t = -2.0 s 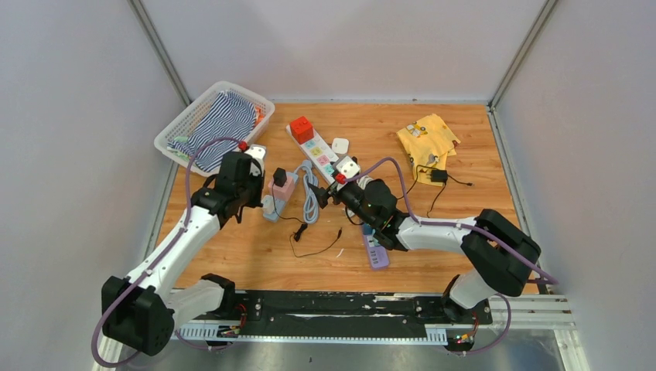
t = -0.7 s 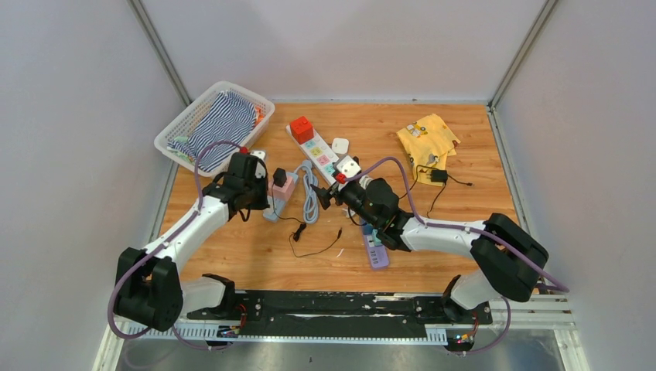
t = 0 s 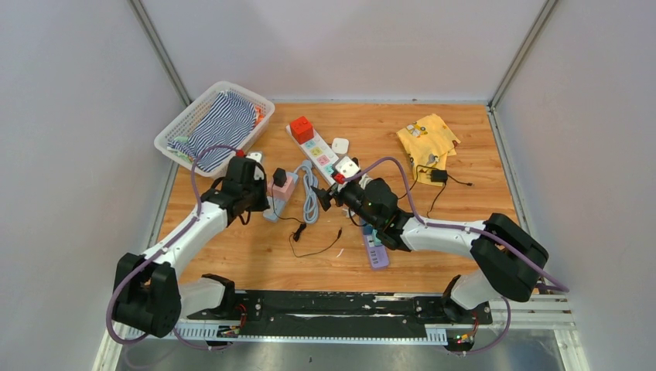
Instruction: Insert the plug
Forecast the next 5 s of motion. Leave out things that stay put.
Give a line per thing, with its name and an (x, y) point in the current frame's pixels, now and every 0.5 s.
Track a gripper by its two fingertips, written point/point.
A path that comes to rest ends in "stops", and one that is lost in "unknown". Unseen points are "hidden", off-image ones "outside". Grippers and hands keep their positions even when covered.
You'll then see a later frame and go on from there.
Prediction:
robot's left gripper: (268, 203)/(268, 203) (263, 200)/(271, 199) (229, 180)/(261, 177) (236, 171)/(268, 171) (239, 184)/(270, 186) (238, 184)/(268, 185) (237, 185)/(267, 186) (238, 186)/(268, 186) (245, 191)/(274, 191) stops
robot's right gripper: (311, 185)/(331, 165) (314, 180)/(339, 162) (346, 178)/(373, 167) (393, 171)/(411, 168) (435, 169)/(456, 172) (429, 178)/(449, 177) (435, 181)/(443, 181) (441, 165)/(448, 164) (428, 177)/(445, 175) stops

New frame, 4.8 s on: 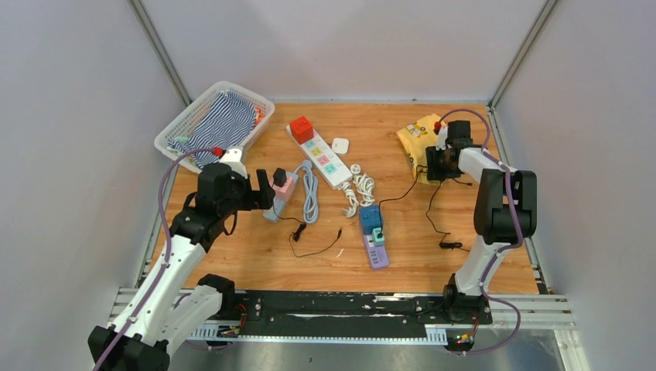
black plug adapter: (436, 174) (438, 170) (425, 152) (369, 181) (344, 182) (339, 184) (338, 187) (336, 189) (334, 191) (351, 158) (412, 102)
robot's left gripper: (245, 190)/(274, 191) (247, 190)/(274, 190) (271, 180)/(292, 181) (295, 167)/(310, 167) (319, 179)/(331, 180) (327, 179)/(335, 179) (334, 184)/(336, 184) (331, 183)/(333, 185) (330, 184)/(331, 187) (305, 168)/(325, 181) (262, 177)/(291, 188)
robot's right gripper: (429, 178)/(443, 177) (432, 174)/(446, 173) (418, 147)/(434, 142) (365, 182)/(377, 170) (340, 189)/(352, 176) (335, 192)/(346, 179) (333, 200)/(349, 179) (343, 194)/(351, 178) (340, 188)/(341, 186) (356, 158)/(360, 154) (408, 85)/(414, 81)

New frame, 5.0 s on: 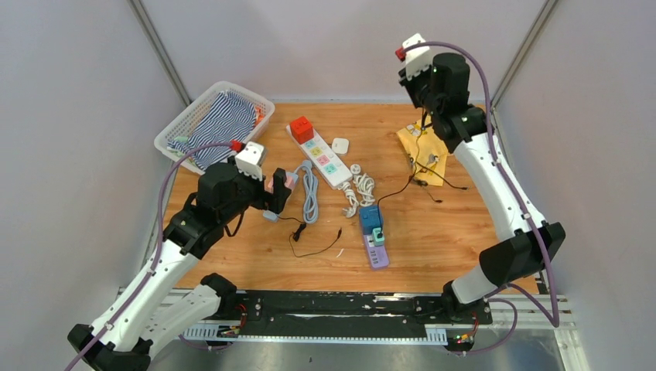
black plug adapter: (416, 97) (426, 51) (374, 104) (348, 128) (327, 146) (319, 147) stops
robot's left gripper: (261, 177)/(291, 189) (255, 178)/(285, 189) (245, 178)/(277, 187) (235, 177)/(268, 184) (224, 176)/(259, 181) stops
robot's right gripper: (411, 81)/(417, 77) (425, 24)/(433, 20) (369, 98)/(373, 95) (332, 131)/(336, 127) (325, 146)/(329, 142) (319, 146)/(323, 143) (317, 145)/(321, 142) (317, 147)/(322, 144) (317, 148)/(321, 145) (311, 148)/(324, 139) (335, 134)/(352, 120)

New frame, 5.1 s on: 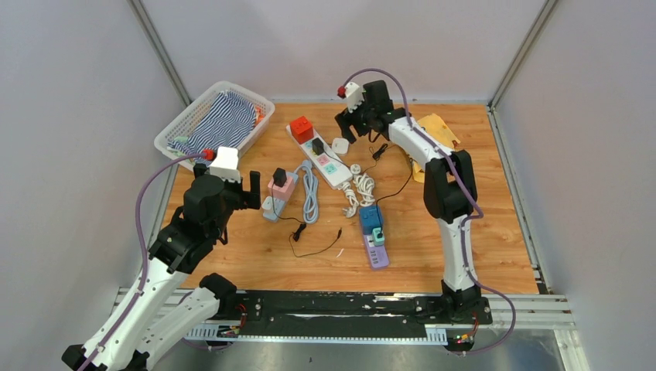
white square charger: (340, 146) (340, 146) (340, 146) (340, 146) (340, 144) (340, 140) (341, 138) (341, 140) (341, 139) (330, 150) (319, 162)
robot's left gripper: (223, 176)/(258, 181) (223, 177)/(258, 181) (224, 177)/(258, 182) (223, 177)/(258, 182) (223, 177)/(258, 182) (224, 178)/(259, 182) (224, 178)/(259, 183) (224, 178)/(259, 183) (225, 178)/(260, 183) (250, 179)/(278, 180) (279, 176)/(297, 173)
robot's right gripper: (342, 136)/(358, 121) (345, 149)/(352, 130) (344, 159)/(349, 140) (342, 156)/(345, 141) (345, 150)/(347, 137) (345, 142)/(350, 127) (341, 150)/(354, 134) (338, 148)/(349, 135) (343, 148)/(351, 138) (347, 138)/(358, 127) (318, 177)/(328, 161)

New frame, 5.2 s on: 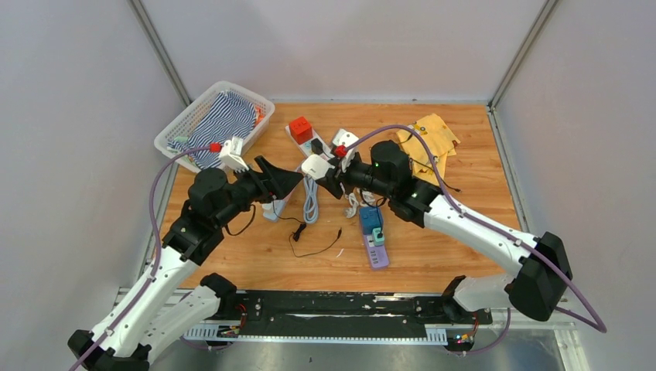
white square charger: (315, 166) (313, 165) (314, 164) (314, 166) (317, 172) (323, 178) (324, 181) stops
robot's left gripper: (286, 176)/(301, 173) (303, 175)/(311, 172) (307, 173)/(307, 173) (306, 175)/(306, 175) (309, 184)/(309, 184) stops
robot's right gripper: (316, 179)/(326, 163) (312, 180)/(322, 163) (313, 178)/(324, 161) (314, 180)/(325, 164) (325, 192)/(340, 163) (331, 189)/(334, 166) (319, 188)/(319, 176) (318, 187)/(318, 177) (316, 190)/(315, 177) (310, 188)/(310, 183) (310, 189)/(309, 183)

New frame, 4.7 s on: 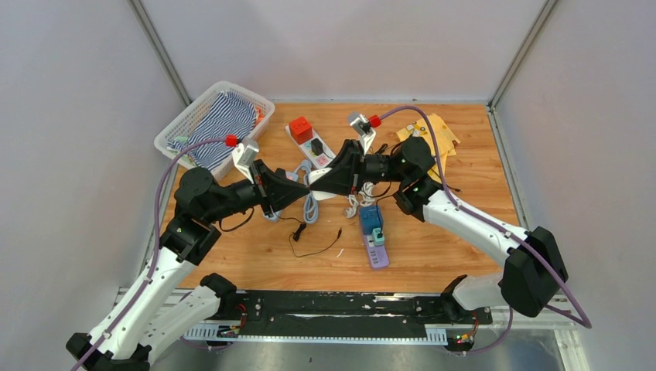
white square charger: (322, 183) (324, 184) (326, 183) (328, 155) hidden hidden hidden hidden hidden hidden hidden
robot's left gripper: (309, 189)/(309, 189) (308, 189)/(308, 189) (300, 180)/(311, 194) (263, 179)/(290, 195) (228, 185)/(261, 193) (212, 185)/(247, 190) stops
robot's right gripper: (309, 185)/(308, 182) (310, 189)/(309, 186) (315, 187)/(315, 184) (322, 163)/(325, 160) (329, 155)/(332, 152) (327, 166)/(330, 164) stops

